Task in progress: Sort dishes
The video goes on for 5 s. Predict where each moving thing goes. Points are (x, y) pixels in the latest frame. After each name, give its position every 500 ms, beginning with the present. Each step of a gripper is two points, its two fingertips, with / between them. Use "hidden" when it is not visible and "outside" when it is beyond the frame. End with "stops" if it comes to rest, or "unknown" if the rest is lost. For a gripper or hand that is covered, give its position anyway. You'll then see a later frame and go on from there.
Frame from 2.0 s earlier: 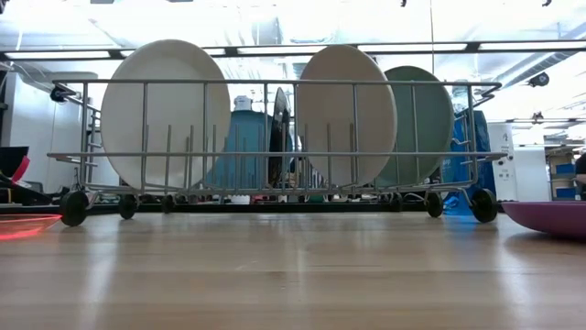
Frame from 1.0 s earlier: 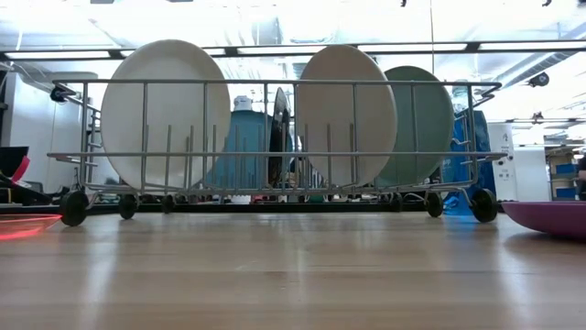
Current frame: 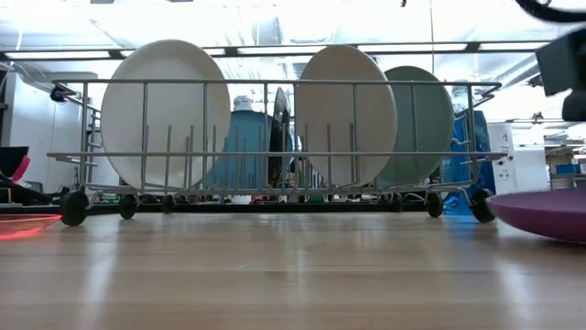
purple plate: (575, 214) (562, 141) hidden hidden hidden hidden hidden hidden hidden hidden (180, 0)

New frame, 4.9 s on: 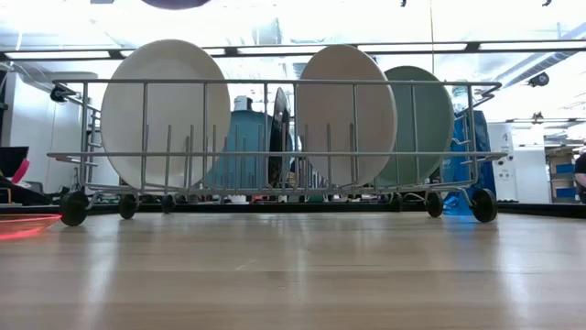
purple plate: (181, 0) (176, 0) hidden hidden (255, 0) (263, 0) hidden (258, 0) (271, 1) (288, 7) (279, 28)
robot's right gripper: outside outside outside outside outside outside outside outside outside outside (305, 12)/(309, 13)

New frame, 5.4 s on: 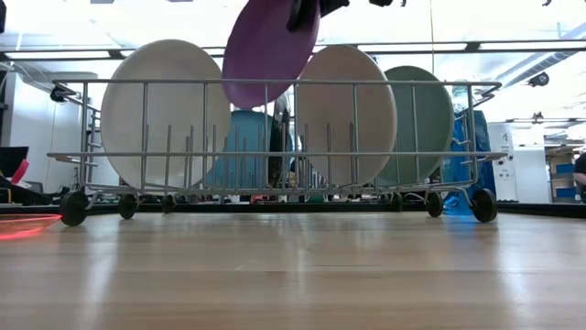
purple plate: (272, 45) (271, 53) (269, 65) (270, 78) (266, 83) (264, 86) (262, 87) (258, 94) (243, 121) stops
robot's right gripper: (295, 28)/(299, 29) (294, 36)/(298, 37) (291, 49)/(295, 50) (287, 61)/(294, 62) (270, 55)/(286, 58) (262, 52)/(284, 57) (254, 34)/(281, 41) (253, 21)/(281, 28) (256, 30)/(279, 36) (257, 28)/(279, 34) outside

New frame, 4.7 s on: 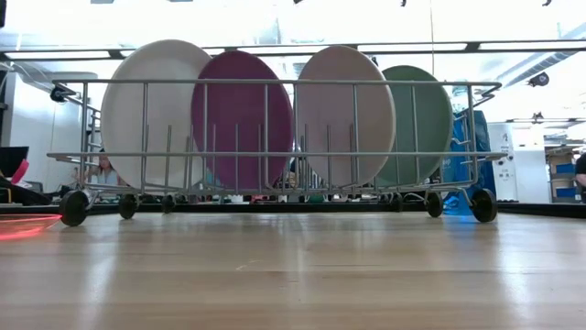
translucent orange plate: (2, 225) (2, 225) (2, 225) (2, 225) (2, 225) (2, 225) (2, 225) (4, 216) (1, 121) hidden hidden
robot's right gripper: (268, 4)/(289, 11) outside outside outside outside outside outside outside outside outside outside

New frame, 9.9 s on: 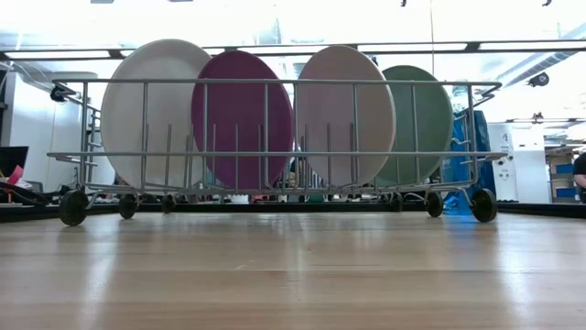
translucent orange plate: hidden hidden hidden hidden hidden hidden hidden (299, 21) (324, 53) hidden hidden
green plate: (405, 127) (405, 127) (405, 127) (405, 127) (405, 127) (405, 127) (405, 127) (405, 127) (401, 128) (392, 128) (388, 128)
robot's right gripper: outside outside outside outside outside outside outside outside (322, 6)/(322, 6) (328, 19)/(328, 19) (331, 25)/(331, 25)

